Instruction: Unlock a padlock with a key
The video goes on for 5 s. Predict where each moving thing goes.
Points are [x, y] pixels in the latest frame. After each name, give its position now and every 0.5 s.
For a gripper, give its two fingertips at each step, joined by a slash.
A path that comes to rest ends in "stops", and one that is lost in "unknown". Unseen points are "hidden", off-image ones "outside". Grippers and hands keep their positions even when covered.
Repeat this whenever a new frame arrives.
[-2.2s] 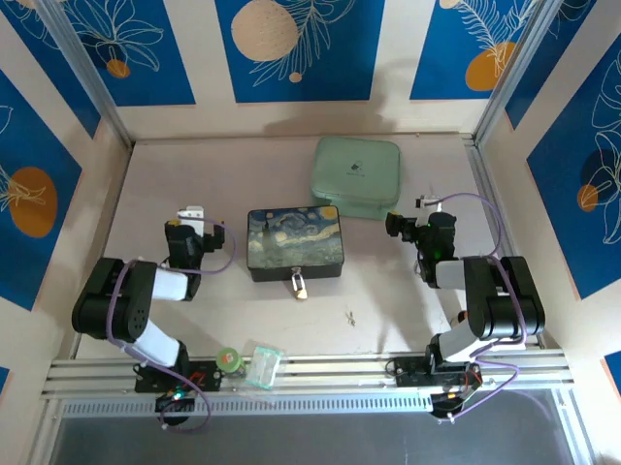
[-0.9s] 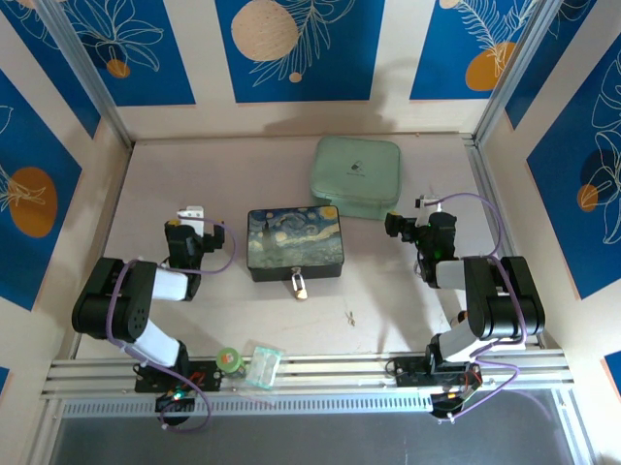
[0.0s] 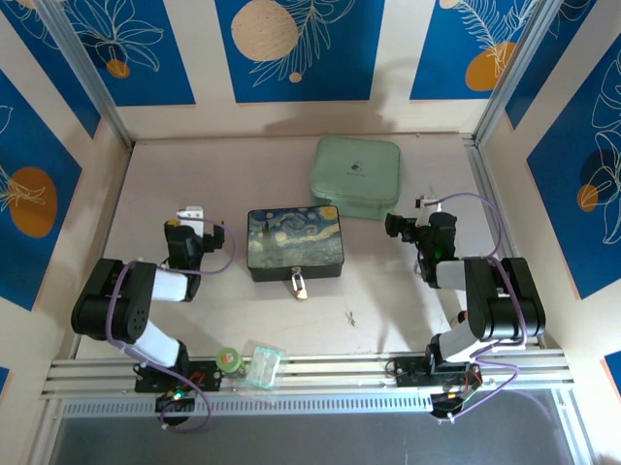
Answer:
left gripper: [222, 224]/[222, 224] [202, 198]/[202, 198] [252, 211]/[252, 211] [285, 231]/[285, 231] [307, 255]/[307, 255] [325, 274]/[325, 274] [324, 272]/[324, 272] [321, 272]/[321, 272] [316, 272]/[313, 281] [314, 267]/[308, 294] [316, 263]/[313, 293]
right gripper: [391, 212]/[391, 212] [395, 201]/[395, 201] [372, 228]/[372, 228] [359, 256]/[359, 260] [353, 286]/[353, 296] [348, 311]/[348, 324] [349, 314]/[349, 321] [349, 313]/[349, 316] [340, 297]/[340, 300] [323, 277]/[323, 280] [315, 272]/[315, 275]

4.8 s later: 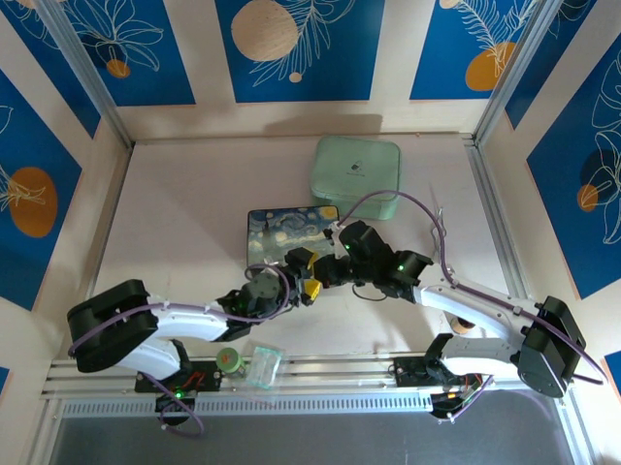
small metal key: hidden hidden hidden hidden hidden [313, 282] [314, 282] [314, 281] [315, 281] [315, 265] [315, 243]
left gripper: [317, 259]/[313, 295] [315, 270]/[312, 289] [314, 270]/[310, 291] [313, 264]/[307, 298] [314, 262]/[310, 294] [314, 269]/[311, 285] [314, 273]/[311, 280] [315, 273]/[313, 278] [316, 272]/[314, 277] [316, 257]/[314, 261] [316, 236]/[315, 239]
right gripper: [315, 271]/[315, 274] [315, 273]/[315, 276] [315, 274]/[315, 276] [315, 272]/[315, 275] [314, 272]/[314, 275] [314, 272]/[314, 276] [315, 272]/[315, 277] [316, 271]/[317, 278] [318, 270]/[319, 279] [320, 261]/[322, 271] [321, 247]/[325, 249]

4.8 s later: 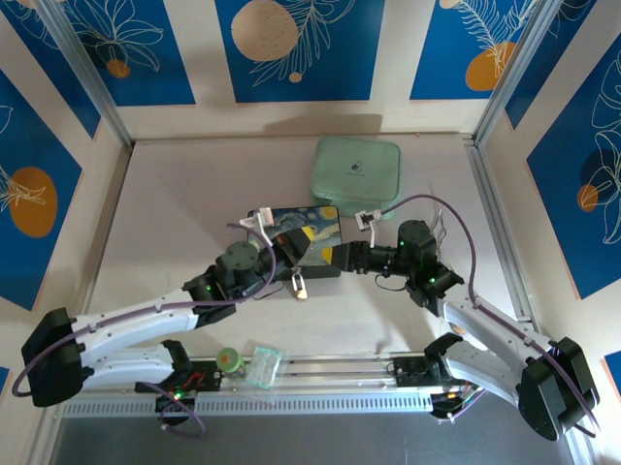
left gripper: [313, 237]/[312, 240] [320, 233]/[318, 237] [320, 229]/[318, 232] [320, 228]/[318, 232] [320, 228]/[318, 232] [320, 228]/[318, 232] [318, 228]/[316, 232] [314, 229]/[312, 233] [312, 229]/[310, 232] [311, 227]/[310, 231] [311, 223]/[308, 231]
right gripper: [322, 252]/[325, 259] [319, 240]/[325, 234] [317, 237]/[323, 229] [314, 239]/[321, 229] [313, 239]/[320, 229] [314, 239]/[319, 231] [314, 238]/[317, 233] [311, 238]/[315, 233] stops

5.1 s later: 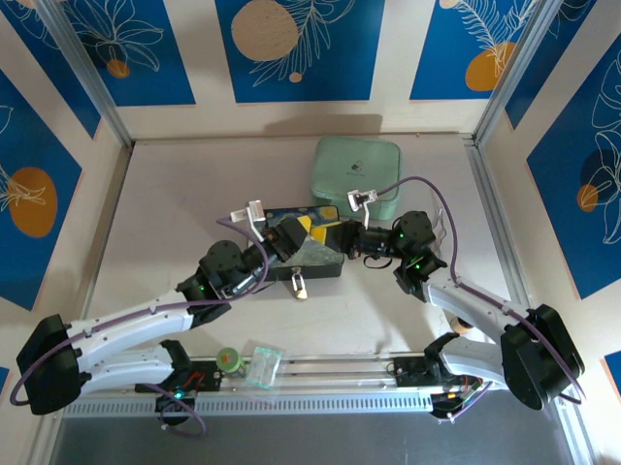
small metal key: [310, 236] [318, 247] [323, 257] [325, 265] [325, 266] [323, 267] [324, 282] [321, 289] [316, 289] [311, 290] [310, 289]
left gripper: [310, 222]/[308, 232] [309, 251]/[307, 262] [302, 273]/[305, 286] [294, 281]/[306, 292] [294, 283]/[306, 290] [297, 284]/[306, 288] [297, 281]/[303, 286] [298, 279]/[301, 286] [300, 278]/[299, 285] stops
right gripper: [310, 234]/[311, 232] [319, 247]/[320, 245] [325, 259]/[326, 257] [326, 267]/[327, 265] [327, 268]/[328, 266] [326, 269]/[327, 267] [325, 283]/[326, 281] [322, 290]/[323, 288] [317, 290]/[318, 288] [312, 291]/[313, 288] [311, 290]/[312, 287]

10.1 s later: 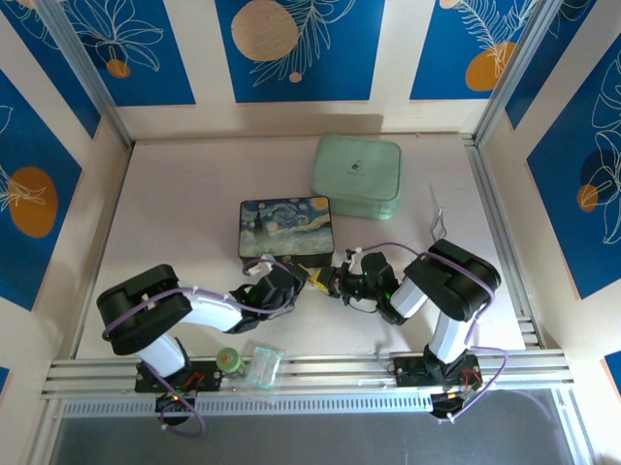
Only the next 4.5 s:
right gripper: [310, 281]/[310, 278] [316, 286]/[316, 277] [325, 287]/[324, 277] [318, 296]/[317, 287] [310, 293]/[309, 288] [310, 289]/[309, 285] [311, 285]/[311, 282] [310, 284]/[310, 282] [316, 282]/[315, 276] [323, 280]/[321, 269]

